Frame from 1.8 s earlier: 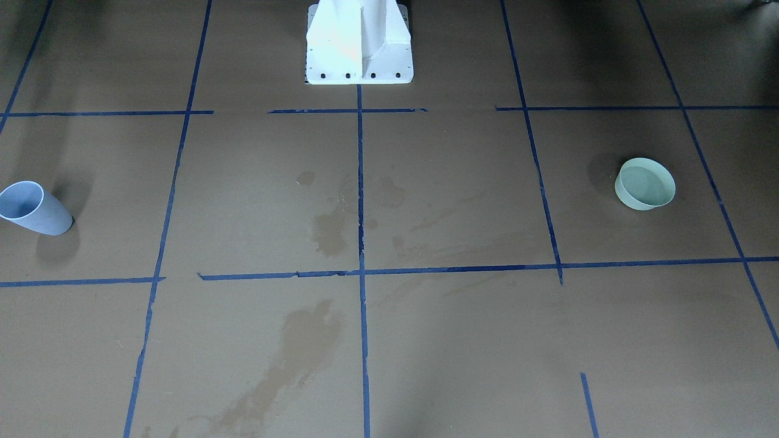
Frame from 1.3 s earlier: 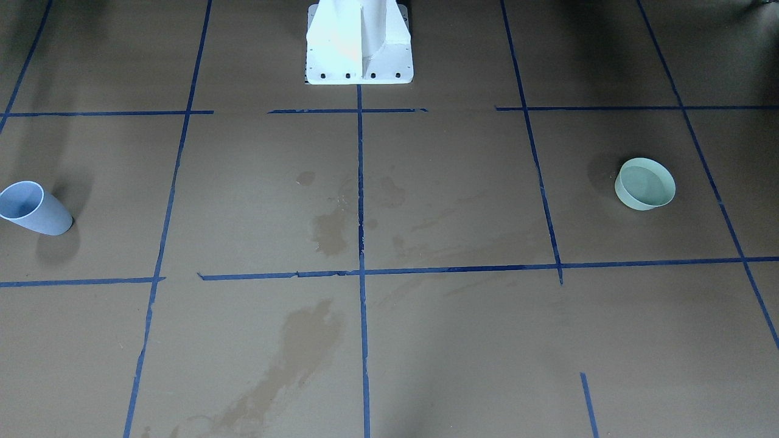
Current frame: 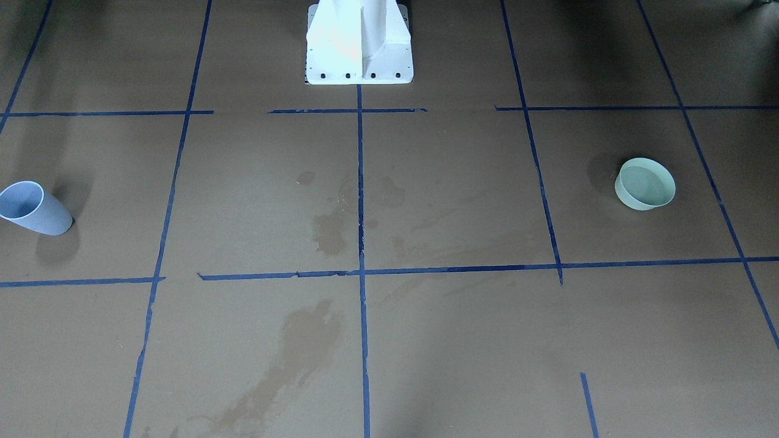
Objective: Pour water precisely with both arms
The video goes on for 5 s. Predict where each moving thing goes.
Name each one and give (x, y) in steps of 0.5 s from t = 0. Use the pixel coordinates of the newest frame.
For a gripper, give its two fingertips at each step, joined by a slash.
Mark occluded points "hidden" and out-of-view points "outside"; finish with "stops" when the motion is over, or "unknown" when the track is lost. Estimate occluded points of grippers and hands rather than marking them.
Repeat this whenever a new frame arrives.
pale green bowl: (645, 184) (645, 184) (645, 184) (645, 184) (645, 184) (645, 184) (645, 184) (628, 190) (611, 197) (542, 195) (440, 187)
robot's left gripper: outside outside outside/(743, 124) (730, 157)/(691, 152) (692, 175)/(656, 174) (679, 181)/(653, 180) (676, 183)/(656, 182) (662, 186)/(661, 186) (647, 195)/(646, 194) (566, 199)/(565, 198) (456, 185)/(455, 184)

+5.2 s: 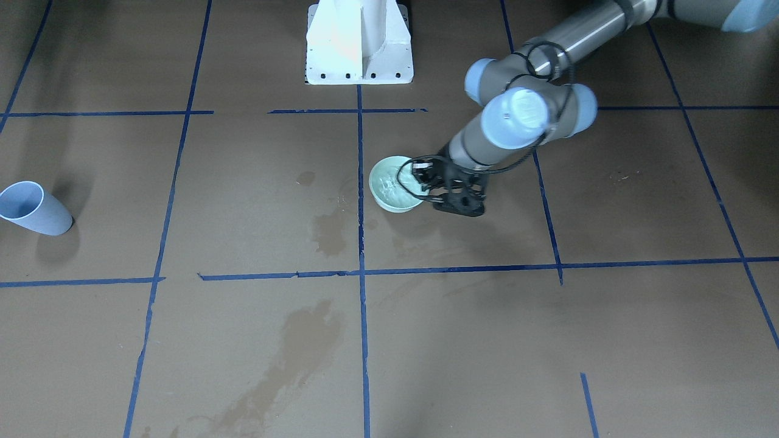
pale green bowl: (398, 184) (386, 191) (373, 199) (361, 207) stops
robot's left gripper: (426, 187)/(425, 187) (393, 200)/(392, 200) (385, 207)/(384, 207) (388, 208)/(385, 208) (404, 200)/(366, 194) (424, 173)/(382, 165) (441, 165)/(399, 156) (443, 165)/(402, 156) (448, 161)/(406, 152) stops
robot's right gripper: outside outside outside outside outside outside (28, 148)/outside (47, 167)/outside (54, 174)/(5, 173) (62, 184)/(13, 183) (74, 193)/(26, 192)

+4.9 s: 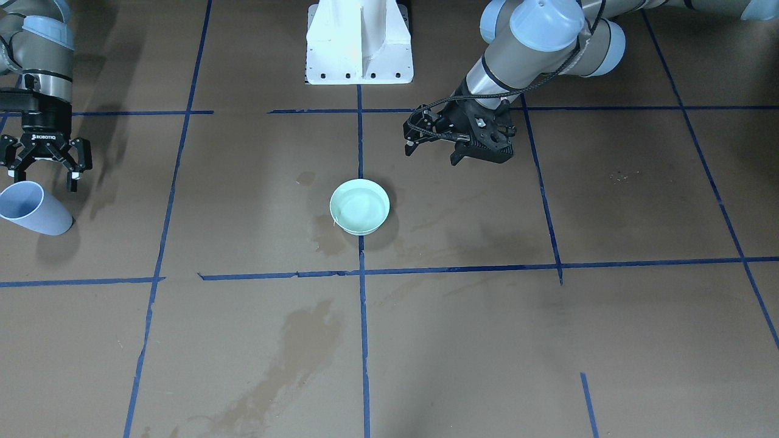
light blue cup: (35, 208) (35, 208) (35, 208) (35, 208) (35, 208) (33, 210) (30, 211) (58, 212) (105, 212) (152, 213) (219, 200)
robot's left gripper: (449, 162)/(408, 153) (449, 161)/(407, 152) (450, 160)/(408, 151) (451, 160)/(409, 151) (451, 161)/(410, 152) (452, 160)/(410, 152) (452, 159)/(411, 151) (454, 159)/(412, 150) (459, 160)/(417, 152) (468, 159)/(428, 152) (472, 160)/(432, 153)
robot's right gripper: (71, 191)/(23, 190) (73, 196)/(26, 195) (72, 201)/(25, 200) (68, 210)/(22, 209) (63, 215)/(16, 212) (66, 220)/(19, 218) (59, 224)/(14, 220) (48, 230)/(3, 227) (99, 221)/(49, 226) (177, 224)/(127, 231) (256, 211)/(210, 219)

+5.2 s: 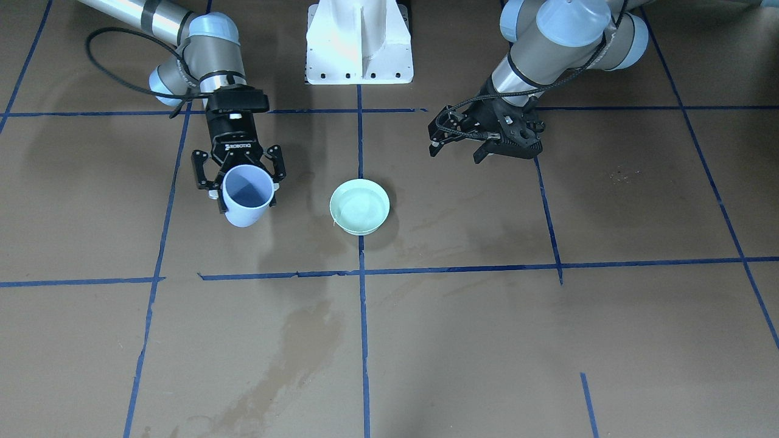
light blue cup: (247, 195) (267, 191) (287, 188) (306, 185) (307, 189) (308, 192) (310, 190) (312, 187) (311, 184) (311, 181) (300, 181)
robot's right gripper: (270, 206)/(226, 212) (296, 198)/(258, 199) (311, 195)/(284, 191) (322, 201)/(304, 197) (320, 204)/(311, 200) (316, 204)/(315, 198) (314, 202)/(320, 195) (311, 200)/(323, 193) (319, 197)/(317, 189) (324, 196)/(301, 188) (330, 192)/(292, 189)

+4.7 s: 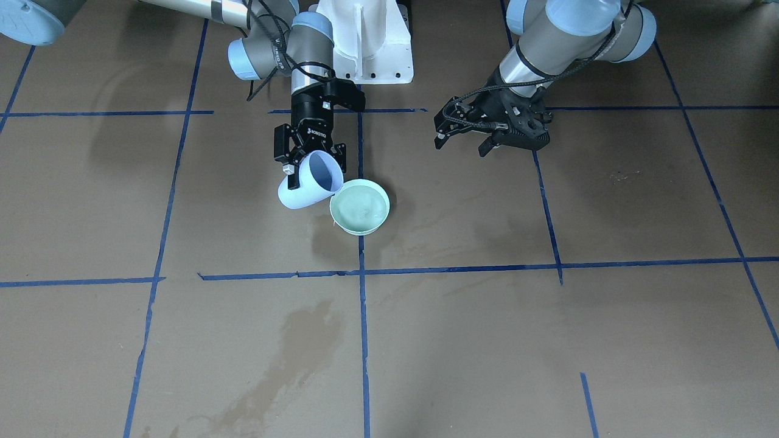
light blue cup: (310, 180) (293, 182) (231, 185) (145, 188) (80, 191) (64, 197) (48, 203) (35, 208) (28, 214) stops
robot's right gripper: (327, 194)/(297, 187) (324, 192)/(283, 192) (272, 201)/(232, 204) (185, 204)/(144, 208) (95, 201)/(52, 202) (74, 206)/(33, 206) (61, 217)/(20, 215) (55, 226)/(14, 224) (51, 228)/(10, 226) (50, 228)/(5, 225) (50, 226)/(2, 223)

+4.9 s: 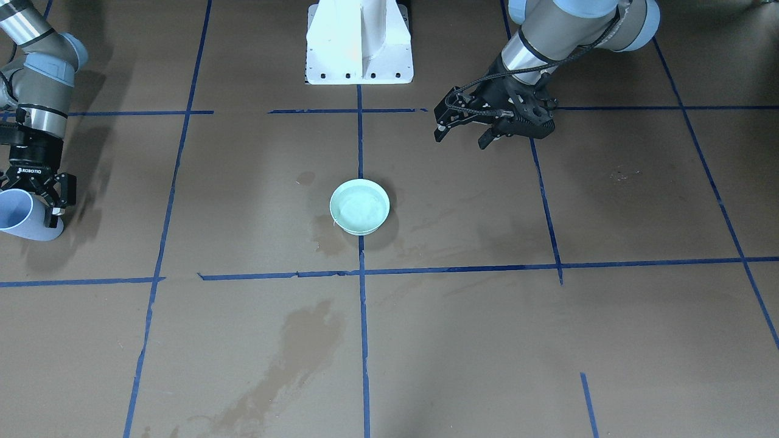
robot's left gripper: (478, 146)/(437, 139) (477, 146)/(437, 139) (477, 146)/(437, 139) (477, 146)/(437, 139) (477, 146)/(437, 139) (466, 152)/(426, 147) (429, 168)/(389, 166) (409, 182)/(369, 182) (402, 195)/(369, 197) (395, 199)/(375, 201) (390, 200)/(377, 202)
robot's right gripper: (51, 227)/(3, 224) (44, 221)/outside (39, 216)/outside (29, 205)/outside (22, 194)/outside (6, 200)/outside outside outside outside outside outside

